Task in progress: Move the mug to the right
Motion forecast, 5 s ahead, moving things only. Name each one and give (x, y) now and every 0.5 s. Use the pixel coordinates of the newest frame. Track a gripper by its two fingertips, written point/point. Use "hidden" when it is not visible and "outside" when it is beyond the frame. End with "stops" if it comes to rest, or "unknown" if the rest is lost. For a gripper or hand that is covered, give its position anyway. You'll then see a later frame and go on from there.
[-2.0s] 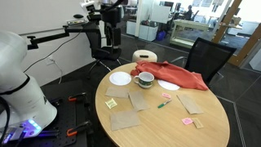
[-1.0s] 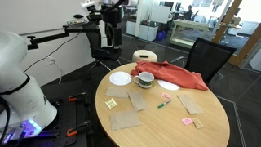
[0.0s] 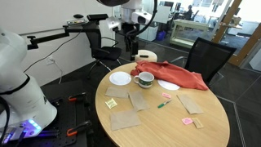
gripper: (133, 60)/(128, 52) (139, 61)/(135, 54) (141, 67)/(139, 60) (144, 71)/(142, 64) (144, 73)/(142, 65) (143, 76)/(141, 68) (146, 80)/(144, 73) (147, 83)/(145, 75) (147, 85)/(145, 77) (148, 87)/(147, 80) (148, 87)/(148, 83)

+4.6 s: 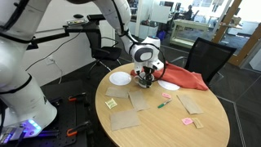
white mug with green pattern: (145, 80) (145, 80) (146, 80) (149, 82) (152, 85) (157, 91) (162, 100) (167, 107) (171, 114) (171, 119) (170, 121)
gripper: (148, 87)/(147, 81) (149, 86)/(148, 84) (149, 85)/(148, 85) (150, 87)/(150, 87) (153, 90)/(153, 89) (157, 97)/(157, 96) (161, 106)/(161, 105) (165, 115)/(165, 114) (168, 123)/(168, 121) (167, 128)/(167, 127) (167, 130)/(167, 129)

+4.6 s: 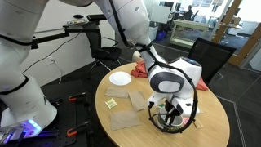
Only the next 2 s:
gripper: (166, 129)/(167, 127) (167, 131)/(167, 129) (167, 134)/(170, 126) (169, 131)/(175, 118) (170, 120)/(174, 105)

